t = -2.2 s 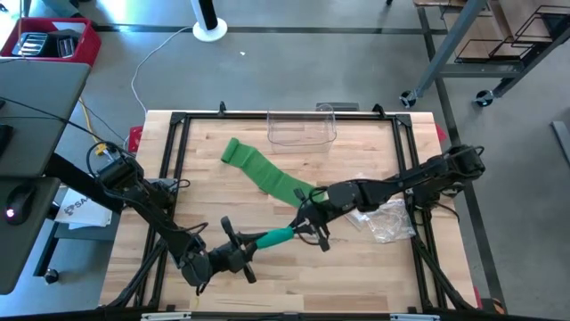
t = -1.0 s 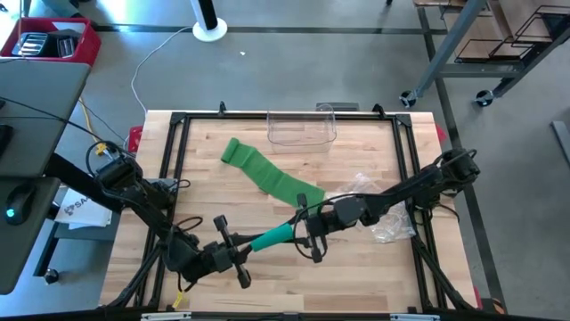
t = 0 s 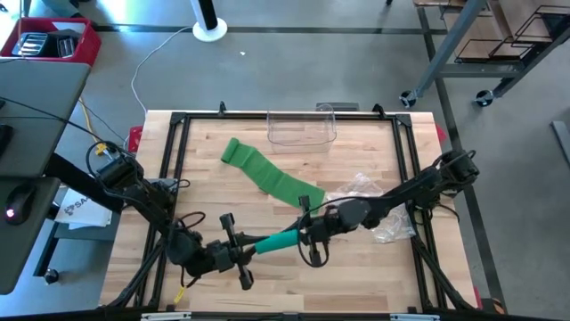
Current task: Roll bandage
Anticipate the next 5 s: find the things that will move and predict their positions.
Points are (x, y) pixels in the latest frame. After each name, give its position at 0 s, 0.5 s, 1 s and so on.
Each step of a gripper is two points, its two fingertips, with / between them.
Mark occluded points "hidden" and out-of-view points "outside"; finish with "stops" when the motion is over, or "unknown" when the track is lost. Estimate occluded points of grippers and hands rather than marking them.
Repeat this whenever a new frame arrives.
teal bandage roll: (276, 242) (273, 242) (273, 242) (275, 241) (273, 235) (267, 224) (264, 222) (249, 213) (244, 210) (246, 214) (252, 219)
robot's left gripper: (270, 240)/(270, 241) (262, 240)/(262, 240) (266, 234)/(266, 234) (266, 233)/(266, 233) (268, 234)/(268, 234) (261, 222)/(262, 222) (261, 224)/(261, 224) (243, 211)/(243, 211) (237, 208)/(238, 210) (236, 205)/(239, 215) (246, 212)/(248, 223)
robot's right gripper: (277, 236)/(277, 236) (276, 248)/(276, 248) (276, 248)/(276, 248) (280, 254)/(280, 254) (276, 249)/(273, 242) (271, 237)/(270, 227) (276, 243)/(274, 234) (278, 230)/(277, 222) (277, 230)/(276, 221) (279, 233)/(277, 224) (276, 228)/(275, 220)

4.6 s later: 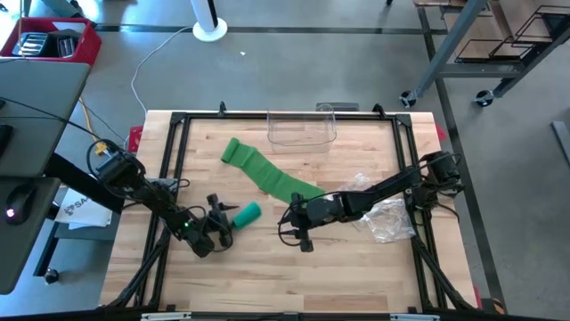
robot's left gripper: (238, 208)/(241, 218) (247, 210)/(247, 222) (248, 208)/(247, 221) (242, 206)/(242, 220) (230, 208)/(231, 223) (232, 215)/(237, 230) (238, 214)/(245, 229) (238, 206)/(245, 219) (242, 214)/(248, 226) (236, 214)/(242, 225) (233, 214)/(239, 226)
robot's right gripper: (279, 233)/(278, 224) (273, 226)/(272, 217) (253, 224)/(252, 216) (249, 222)/(248, 214) (251, 226)/(250, 219) (249, 222)/(248, 214) (257, 224)/(255, 216) (266, 219)/(265, 211) (256, 218)/(253, 210) stops

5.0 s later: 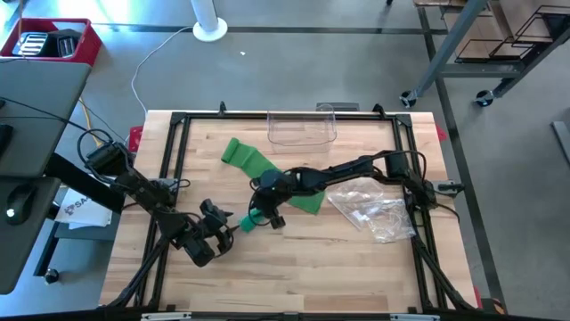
robot's left gripper: (233, 214)/(239, 226) (232, 215)/(236, 228) (238, 212)/(243, 224) (244, 217)/(247, 225) (246, 223)/(247, 224) stops
robot's right gripper: (253, 218)/(250, 212) (251, 220)/(248, 213) (251, 220)/(248, 213) (252, 219)/(249, 212) (254, 219)/(251, 213) (256, 219)/(253, 213) (259, 229)/(256, 223) (259, 234)/(256, 228) (258, 232)/(254, 226) (257, 227)/(257, 226) (251, 224)/(251, 224)

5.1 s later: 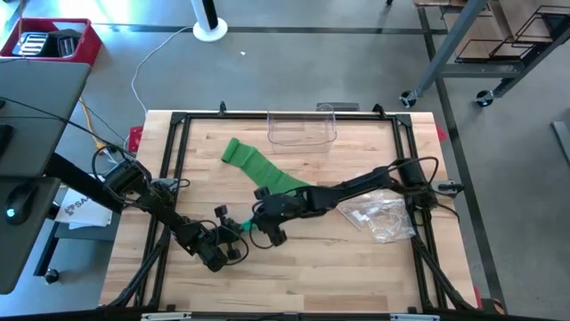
robot's left gripper: (246, 225)/(246, 226) (250, 227)/(250, 227) (250, 226)/(250, 226) (253, 228)/(253, 228) (253, 229)/(253, 229) (253, 229)/(253, 229) (253, 229)/(253, 229) (247, 226)/(248, 232) (245, 223)/(247, 231) (249, 220)/(251, 227) (259, 217)/(262, 225)
robot's right gripper: (250, 220)/(250, 220) (250, 224)/(250, 224) (255, 233)/(255, 233) (252, 214)/(252, 214) (257, 219)/(255, 211) (260, 221)/(257, 210) (264, 234)/(260, 225) (262, 230)/(259, 220) (275, 222)/(272, 212) (329, 219)/(329, 211) (338, 211)/(340, 205)

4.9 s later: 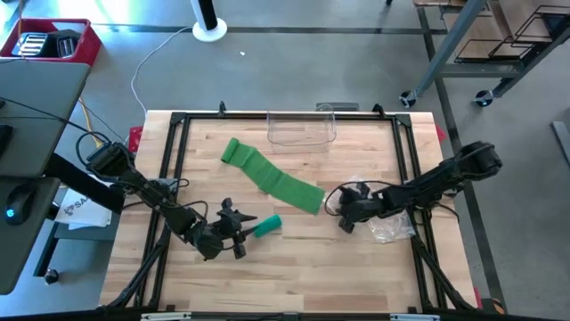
clear plastic bag: (356, 202) (342, 219) (332, 228) (329, 230) (328, 230) (322, 232) stops
robot's left gripper: (257, 218)/(260, 226) (267, 215)/(268, 224) (290, 234)/(289, 243) (310, 236)/(307, 246) (313, 236)/(312, 241) (310, 238)/(310, 238) (312, 229)/(312, 229) (314, 232)/(314, 232) (309, 227)/(309, 235) (310, 222)/(311, 230) (313, 226)/(313, 227)
robot's right gripper: (338, 211)/(341, 205) (331, 225)/(331, 225) (326, 243)/(326, 243) (324, 239)/(324, 239) (323, 239)/(323, 239) (321, 234)/(319, 230) (323, 233)/(321, 225) (318, 234)/(317, 229) (319, 229)/(319, 228) stops

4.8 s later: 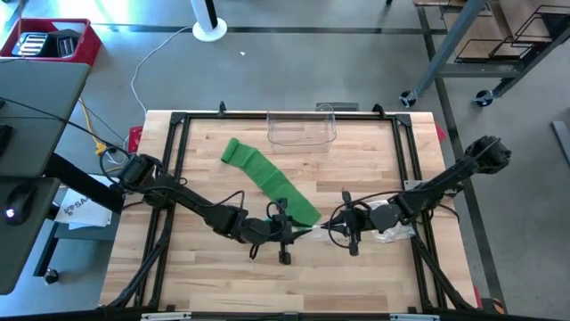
clear plastic bag: (321, 232) (321, 230) (321, 229) (321, 229) (321, 229) (321, 229) (320, 227) (320, 226) (321, 223) (321, 218) (323, 225)
robot's right gripper: (320, 226)/(320, 226) (320, 226)/(320, 226) (320, 227)/(320, 227) (321, 227)/(321, 227) (321, 227)/(321, 227) (321, 227)/(321, 227) (317, 230)/(316, 220) (311, 228)/(311, 227) (317, 227)/(317, 226) (329, 229)/(329, 228) (346, 223)/(346, 221)

